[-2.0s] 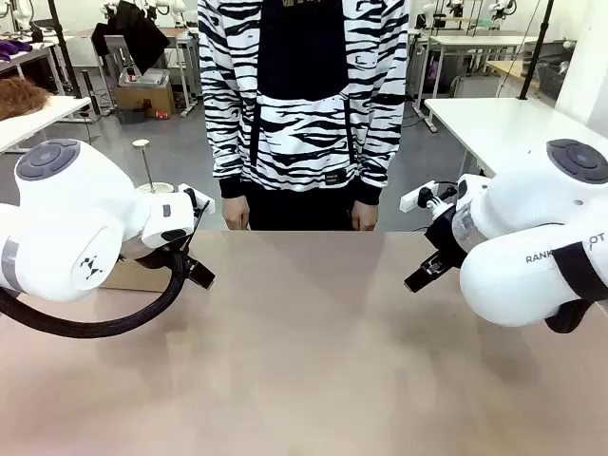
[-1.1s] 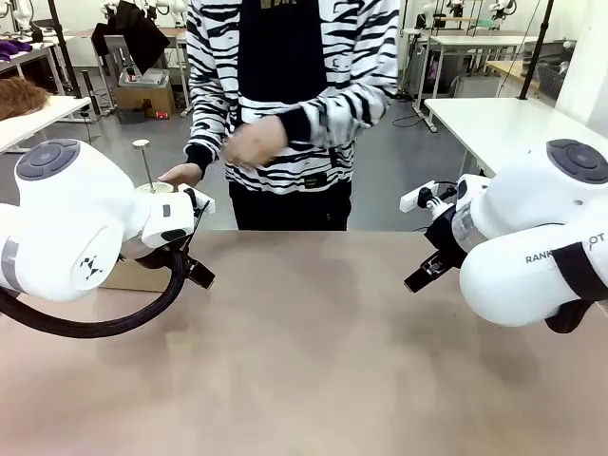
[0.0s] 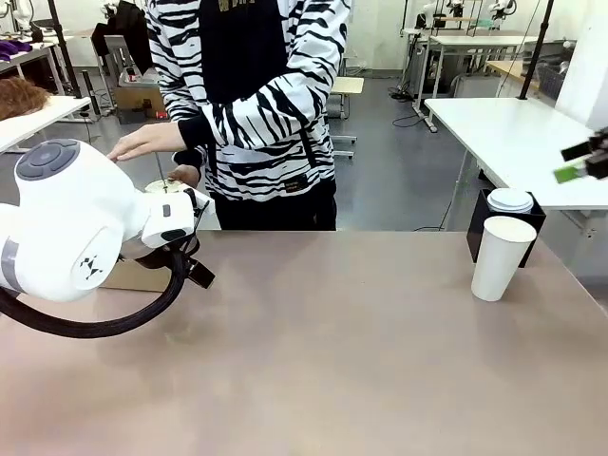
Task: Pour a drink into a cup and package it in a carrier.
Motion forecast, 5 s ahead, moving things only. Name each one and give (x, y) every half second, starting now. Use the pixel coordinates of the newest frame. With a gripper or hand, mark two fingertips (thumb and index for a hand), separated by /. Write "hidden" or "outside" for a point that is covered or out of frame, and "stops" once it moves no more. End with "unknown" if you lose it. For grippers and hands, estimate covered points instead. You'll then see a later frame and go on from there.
glass French press: (175, 221) (175, 221) (175, 221) (175, 221) (175, 221) (175, 221) (185, 214) (212, 186) (236, 160) (249, 153) (248, 154)
white paper cup: (501, 257) (501, 257) (501, 257) (501, 257) (501, 257) (501, 257) (497, 256) (493, 257) (490, 258) (487, 258) (485, 256)
hand on the left: (169, 177)/(176, 192) (166, 178)/(175, 192) (166, 178)/(175, 192) (167, 178)/(175, 192) (168, 180)/(175, 193) (168, 181)/(175, 193) (177, 176)/(181, 189) (200, 150)/(198, 166) (220, 119)/(215, 140) (234, 113)/(229, 136) (232, 110)/(229, 134)
hand on the right: (125, 152)/(107, 158) (132, 156)/(114, 162) (138, 165)/(123, 174) (141, 168)/(125, 176) (147, 181)/(132, 186) (150, 185)/(134, 188) (165, 176)/(148, 177) (204, 145)/(185, 144) (232, 115)/(212, 114) (248, 107)/(228, 103) (253, 113)/(234, 109)
robot's right gripper: (560, 157)/(551, 174) (558, 180)/(556, 197) (583, 195)/(576, 206) (570, 230)/(563, 243) (533, 247)/(528, 265) (528, 250)/(522, 267) (516, 250)/(510, 267) (497, 249)/(494, 266) (484, 249)/(481, 267) (479, 247)/(477, 265) (472, 247)/(469, 262)

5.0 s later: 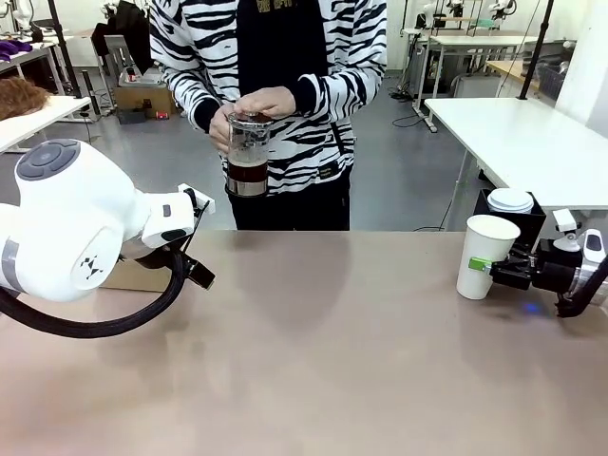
glass French press: (248, 154) (261, 143) (273, 137) (286, 138) (302, 148) (315, 159) (322, 164) (326, 167) (327, 162) (330, 161) (331, 159)
white paper cup: (485, 256) (485, 256) (445, 230) (388, 209) (364, 210) stops
hand on the left: (232, 110)/(229, 134) (249, 100)/(244, 123) (260, 94)/(256, 117) (271, 99)/(268, 120) (288, 113)/(285, 132) (310, 122)/(306, 141) (329, 122)/(322, 143) (343, 124)/(333, 143) (350, 120)/(338, 138) (356, 118)/(344, 135) (360, 117)/(349, 133)
hand on the right: (253, 113)/(234, 109) (270, 100)/(252, 94) (289, 94)/(271, 87) (297, 87)/(288, 88) (304, 85)/(310, 101) (322, 97)/(333, 117) (332, 105)/(347, 126) (336, 109)/(356, 133) (338, 107)/(360, 132) (342, 106)/(365, 131) (345, 107)/(368, 132)
robot's right gripper: (472, 247)/(469, 262) (471, 247)/(469, 262) (433, 216)/(428, 228) (375, 201)/(365, 208) (357, 203)/(346, 211) stops

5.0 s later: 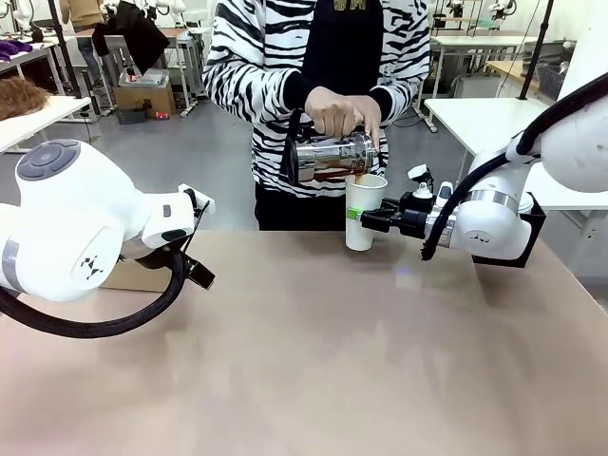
glass French press: (331, 159) (326, 167) (315, 165) (210, 195) (169, 221) stops
white plastic lid: (510, 199) (510, 199) (510, 199) (510, 199) (510, 199) (510, 199) (510, 199) (510, 199) (510, 199) (513, 189) (413, 102)
hand on the left: (360, 117)/(349, 133) (328, 125)/(321, 145) (295, 134)/(295, 154) (215, 147)/(208, 166) (178, 175)/(179, 191) (186, 185)/(185, 200) (213, 212)/(208, 222) (244, 227)/(237, 235) (282, 226)/(276, 234) (320, 222)/(316, 231) (340, 233)/(344, 245)
hand on the right: (345, 107)/(368, 132) (331, 105)/(348, 127) (301, 105)/(306, 120) (218, 144)/(200, 152) (171, 169)/(154, 174) (203, 175)/(189, 179) (292, 187)/(289, 195) (374, 193)/(381, 206) (447, 193)/(461, 209) (508, 182)/(527, 204) (396, 93)/(421, 111)

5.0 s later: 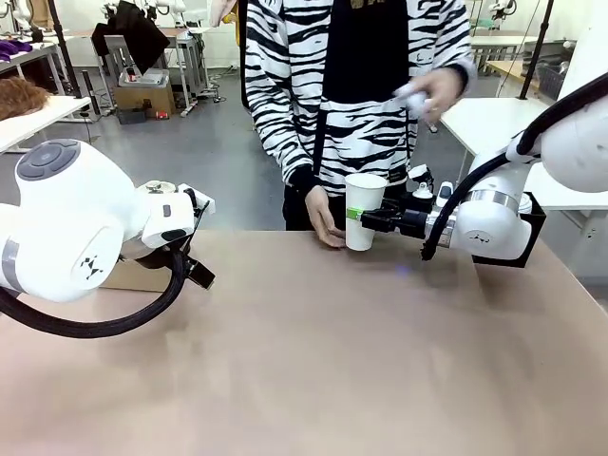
glass French press: (165, 223) (165, 223) (165, 223) (165, 223) (165, 223) (165, 223) (165, 223) (208, 210) (316, 176) (424, 143) (491, 111)
white paper cup: (363, 212) (363, 212) (363, 213) (364, 214) (363, 212) (363, 212) (363, 212) (366, 200) (375, 169) (383, 139) (411, 78)
white plastic lid: (413, 102) (367, 178) (367, 181) (368, 183) (367, 182) (367, 181) (367, 181) (370, 168) (379, 133) (389, 99) (420, 23)
hand on the left: (340, 233)/(344, 245) (350, 242)/(359, 253) (352, 246)/(354, 253) (352, 245)/(351, 254) (335, 233)/(333, 245) (252, 222)/(247, 231) (169, 182)/(169, 192) (211, 174)/(202, 181) (310, 148)/(303, 157) (409, 122)/(404, 133) (485, 111)/(480, 123)
hand on the right: (396, 93)/(421, 111) (351, 182)/(370, 194) (342, 176)/(354, 187) (344, 178)/(357, 189) (361, 154)/(380, 167) (369, 191)/(377, 203) (370, 204)/(375, 216) (366, 202)/(371, 214) outside outside outside
robot's right gripper: (357, 205)/(346, 212) (357, 205)/(346, 212) (359, 205)/(347, 212) (358, 206)/(347, 213) (358, 206)/(347, 214) (358, 206)/(347, 213) (358, 206)/(347, 213) (358, 206)/(347, 213) (358, 206)/(347, 213) (372, 145)/(361, 153) (401, 73)/(390, 77)

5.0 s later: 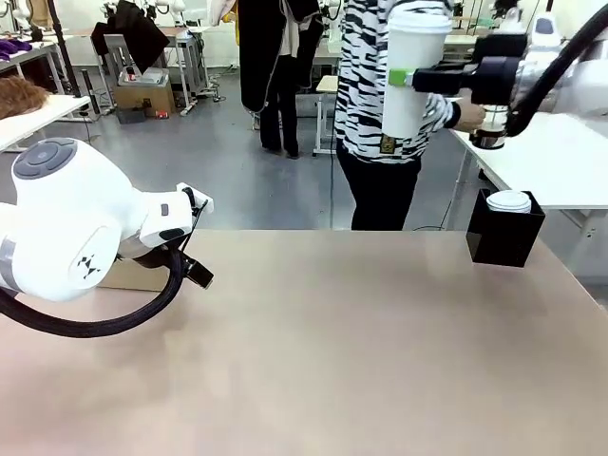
glass French press: (491, 111) (505, 97) (519, 92) (534, 99) stops
hand on the left: (485, 111)/(480, 123) (496, 94)/(492, 107) outside outside (514, 100)/(509, 113) (477, 124)/(471, 134) (382, 138)/(377, 142) (353, 137)/(348, 141) (314, 141)/(309, 144) (290, 144)/(286, 149) (290, 149)/(286, 155)
hand on the right: outside outside outside outside outside outside outside (421, 132)/(424, 138) (396, 134)/(399, 140) (380, 140)/(383, 146) (379, 154)/(381, 161)
robot's left gripper: (209, 284)/(178, 264) (209, 284)/(178, 264) (209, 284)/(178, 264) (208, 280)/(176, 259) (157, 217)/(115, 203) (123, 177)/(76, 170) (130, 199)/(86, 196) (124, 202)/(100, 200) (130, 202)/(107, 201) (116, 205)/(115, 205) (116, 206)/(115, 206)

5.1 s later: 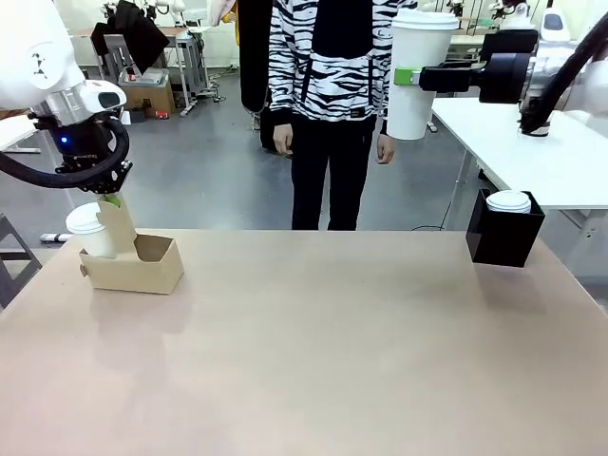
brown cardboard cup carrier: (130, 254) (140, 225) (186, 235) (240, 257) (294, 279) (295, 284) (296, 290) stops
white lidded paper cup: (99, 242) (105, 215) (152, 224) (210, 245) (267, 267) (268, 272) (268, 278) (269, 281) stops
hand on the left: (290, 150)/(286, 156) (261, 167)/(257, 173) (257, 180)/(254, 186) (261, 191)/(258, 197) (265, 202)/(262, 209) (256, 212)/(252, 219) (246, 221)/(241, 229) (247, 226)/(243, 234) (271, 223)/(264, 230) (279, 220)/(271, 230) (279, 219)/(271, 229)
hand on the right: (379, 157)/(381, 163) (358, 162)/(358, 168) (360, 176)/(361, 183) (371, 193)/(372, 199) (382, 209)/(384, 216) (378, 212)/(379, 218) (373, 214)/(374, 221) (373, 219)/(373, 226) (385, 222)/(386, 229) stops
robot's left gripper: (116, 206)/(115, 206) (122, 178)/(121, 178) (184, 146)/(183, 146) (260, 184)/(259, 184) (297, 221)/(296, 221) (302, 243)/(301, 243) (304, 242)/(303, 242) (307, 242)/(300, 242) (328, 231)/(283, 231) (314, 181)/(263, 184) (233, 139)/(182, 139)
robot's right gripper: (405, 73)/(396, 76) (405, 73)/(396, 76) (405, 73)/(396, 76) (405, 73)/(396, 76) (405, 73)/(396, 76) (405, 73)/(396, 76) (405, 73)/(396, 76) (405, 73)/(396, 76) (405, 73)/(396, 76) (405, 73)/(396, 76) (382, 84)/(376, 87)

